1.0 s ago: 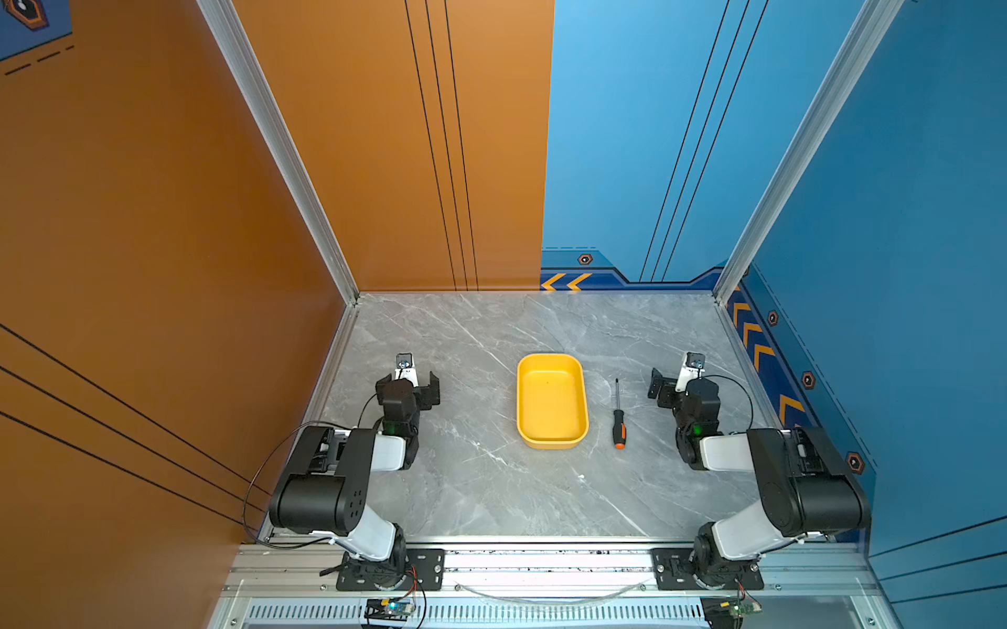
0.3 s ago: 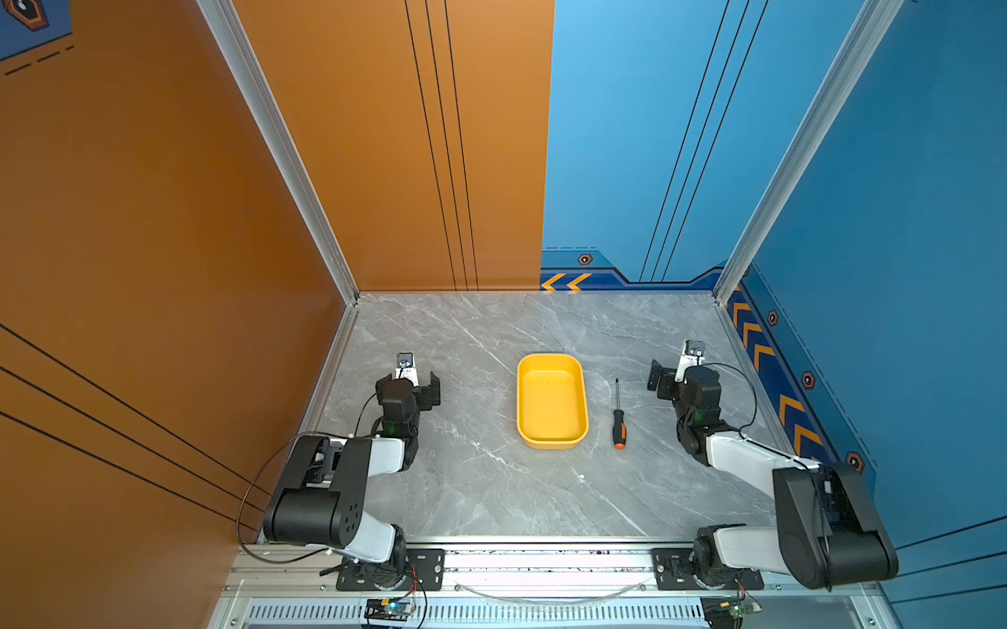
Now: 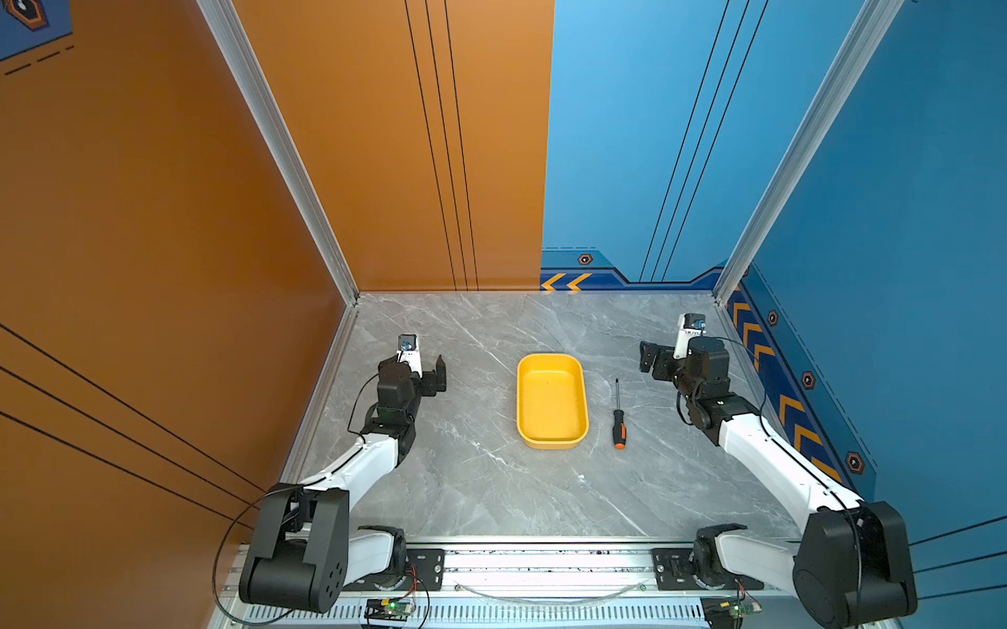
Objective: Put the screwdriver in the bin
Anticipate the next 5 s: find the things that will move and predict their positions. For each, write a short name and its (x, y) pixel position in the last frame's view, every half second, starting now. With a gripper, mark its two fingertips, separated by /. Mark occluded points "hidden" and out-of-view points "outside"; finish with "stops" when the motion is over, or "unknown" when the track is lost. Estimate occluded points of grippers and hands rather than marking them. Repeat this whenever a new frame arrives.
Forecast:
black and orange screwdriver: (618, 418) (618, 418) (618, 418) (618, 418) (617, 414) (614, 408) (589, 355) (557, 362) (549, 374) hidden hidden
robot's left gripper: (400, 357)/(440, 358) (447, 380)/(480, 380) (451, 388)/(483, 387) stops
robot's right gripper: (643, 345)/(683, 349) (606, 403)/(641, 405) (608, 422)/(637, 424) (611, 430)/(631, 432) (613, 428)/(622, 429) (610, 423)/(620, 424) (584, 374)/(595, 375) (549, 377)/(559, 377) (545, 394)/(555, 395) (546, 410)/(555, 411) (546, 418)/(556, 418)

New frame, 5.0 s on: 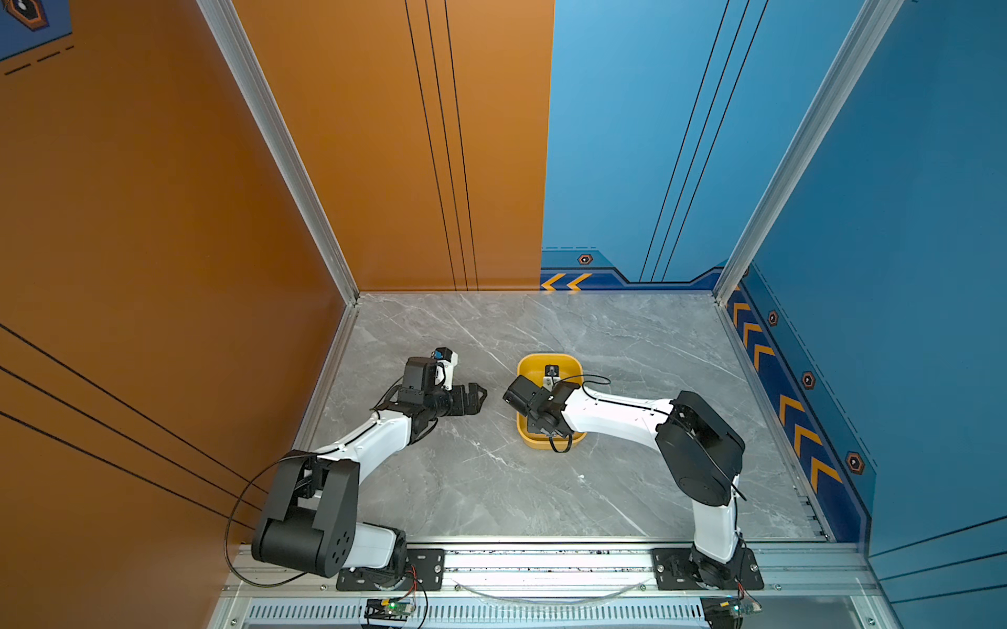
robot's left gripper: (454, 395)/(486, 394) (454, 395)/(486, 394) (454, 395)/(486, 394) (454, 395)/(486, 394) (454, 395)/(486, 394) (449, 390)/(482, 390) (428, 385)/(465, 386) (411, 373)/(450, 377) (403, 379)/(442, 382) stops
robot's right gripper: (546, 418)/(556, 418) (547, 422)/(557, 422) (545, 422)/(559, 422) (542, 422)/(561, 422) (537, 415)/(562, 410) (588, 395)/(612, 386) (663, 385)/(691, 387) (664, 386)/(691, 389) (665, 378)/(690, 382) (662, 372)/(689, 376) (657, 373)/(695, 378)

